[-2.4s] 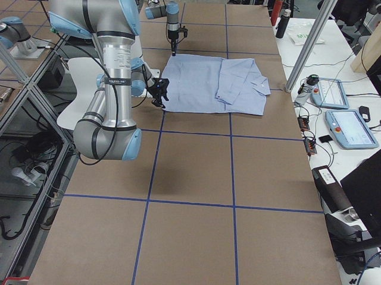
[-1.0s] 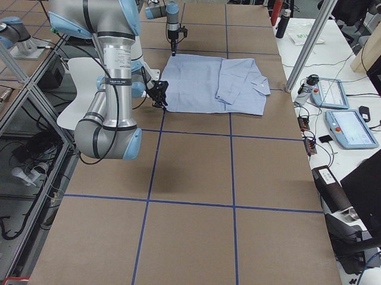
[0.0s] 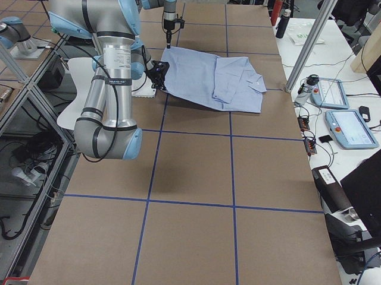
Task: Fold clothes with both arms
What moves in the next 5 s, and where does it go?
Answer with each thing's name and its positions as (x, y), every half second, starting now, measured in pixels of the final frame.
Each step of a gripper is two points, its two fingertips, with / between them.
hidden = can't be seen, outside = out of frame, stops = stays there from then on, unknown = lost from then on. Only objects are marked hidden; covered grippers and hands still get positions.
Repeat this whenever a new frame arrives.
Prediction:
light blue shirt: (210, 80) (208, 81) (206, 82) (209, 83) (213, 83) (217, 84) stops
robot's left gripper: (169, 49)/(169, 49) (160, 33)/(160, 33) (171, 37)/(171, 37) (205, 34)/(205, 34) (222, 36)/(222, 36) (228, 44)/(228, 44) (230, 48)/(230, 48) (232, 43)/(232, 48) (230, 39)/(229, 46) stops
robot's right gripper: (165, 90)/(165, 90) (156, 75)/(156, 75) (171, 73)/(171, 73) (201, 75)/(201, 75) (224, 86)/(224, 86) (233, 92)/(233, 92) (237, 97)/(236, 98) (240, 95)/(239, 98) (232, 84)/(229, 93) (221, 75)/(219, 85) (221, 76)/(220, 82)

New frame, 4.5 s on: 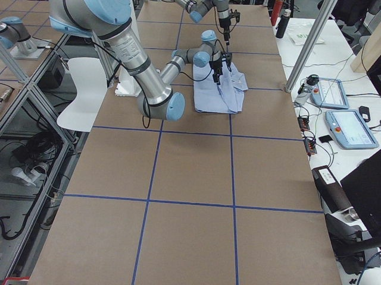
robot's right gripper: (221, 76)/(219, 85) (221, 76)/(220, 82) (219, 78)/(219, 82) (219, 80)/(219, 81) (219, 79)/(219, 81) (219, 80)/(219, 82) (218, 80)/(218, 82) (218, 80)/(218, 82) (219, 81)/(219, 81) (226, 77)/(226, 77) (237, 75)/(237, 75)

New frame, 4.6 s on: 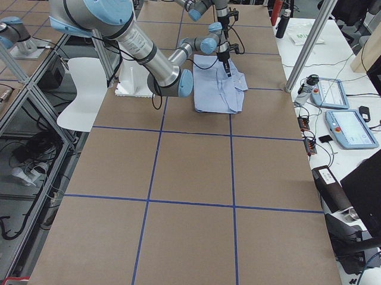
robot's left gripper: (227, 38)/(226, 44) (227, 38)/(226, 44) (224, 40)/(223, 45) (212, 43)/(211, 48) (201, 48)/(199, 54) (196, 51)/(195, 57) (196, 54)/(194, 59) (195, 57)/(194, 62) (195, 59)/(195, 60) (203, 54)/(203, 54) (205, 51)/(205, 53)
robot's right gripper: (229, 77)/(229, 77) (237, 74)/(237, 74) (233, 67)/(233, 68) (228, 71)/(229, 79) (224, 85)/(227, 94) stops

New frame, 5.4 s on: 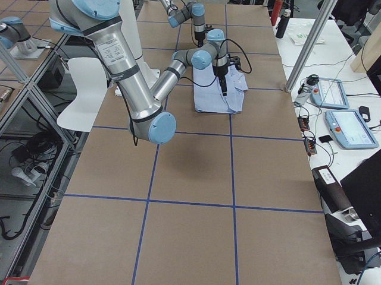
light blue shirt: (217, 85) (217, 85) (217, 85) (217, 85) (218, 84) (219, 83) (223, 82) (228, 80) (231, 80) stops
robot's left gripper: (202, 52)/(201, 57) (199, 55)/(198, 59) (198, 56)/(197, 59) (197, 57)/(196, 59) (197, 56)/(197, 56) (210, 50)/(210, 50) (235, 50)/(235, 50) (254, 56)/(254, 56) (252, 45)/(251, 49) (238, 33)/(237, 40) (232, 37)/(231, 43)
robot's right gripper: (222, 86)/(225, 96) (222, 86)/(224, 95) (221, 86)/(223, 95) (221, 86)/(223, 95) (221, 84)/(223, 94) (221, 84)/(223, 94) (221, 84)/(223, 94) (220, 83)/(222, 93) (220, 83)/(221, 93) (226, 83)/(223, 93) (223, 92)/(218, 100)

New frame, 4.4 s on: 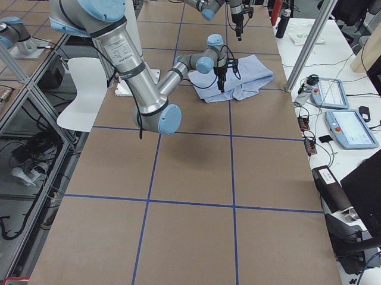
light blue shirt: (231, 80) (231, 80) (231, 80) (231, 80) (231, 80) (230, 80) (229, 80) (229, 80) (224, 82) (220, 83) (220, 83)
robot's left gripper: (242, 34)/(240, 41) (233, 36)/(232, 42) (231, 38)/(230, 45) (230, 39)/(229, 45) stops
robot's right gripper: (224, 82)/(223, 92) (225, 91)/(220, 99) (219, 93)/(214, 100) (215, 95)/(210, 101) (213, 98)/(209, 103) (212, 98)/(208, 103) (209, 100)/(209, 100) (199, 93)/(199, 93) (186, 91)/(186, 91) (189, 88)/(186, 92) (206, 73)/(202, 82)

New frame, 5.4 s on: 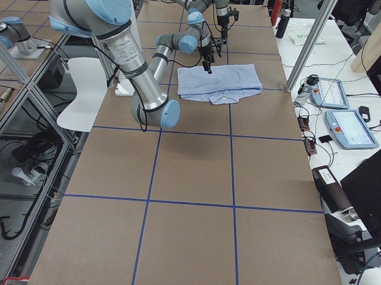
robot's left gripper: (226, 38)/(225, 44) (225, 35)/(221, 41) (225, 35)/(221, 41) (224, 35)/(220, 41) (224, 34)/(220, 40) (223, 34)/(219, 40) (227, 29)/(222, 35) (228, 26)/(224, 32) stops
robot's right gripper: (213, 63)/(211, 73) (217, 62)/(218, 71) (220, 64)/(222, 70) (215, 70)/(220, 73) (211, 77)/(217, 77) (213, 79)/(218, 80) (213, 80)/(218, 81) (213, 82)/(219, 83) (213, 84)/(219, 84) (213, 87)/(219, 86) (216, 96)/(223, 95)

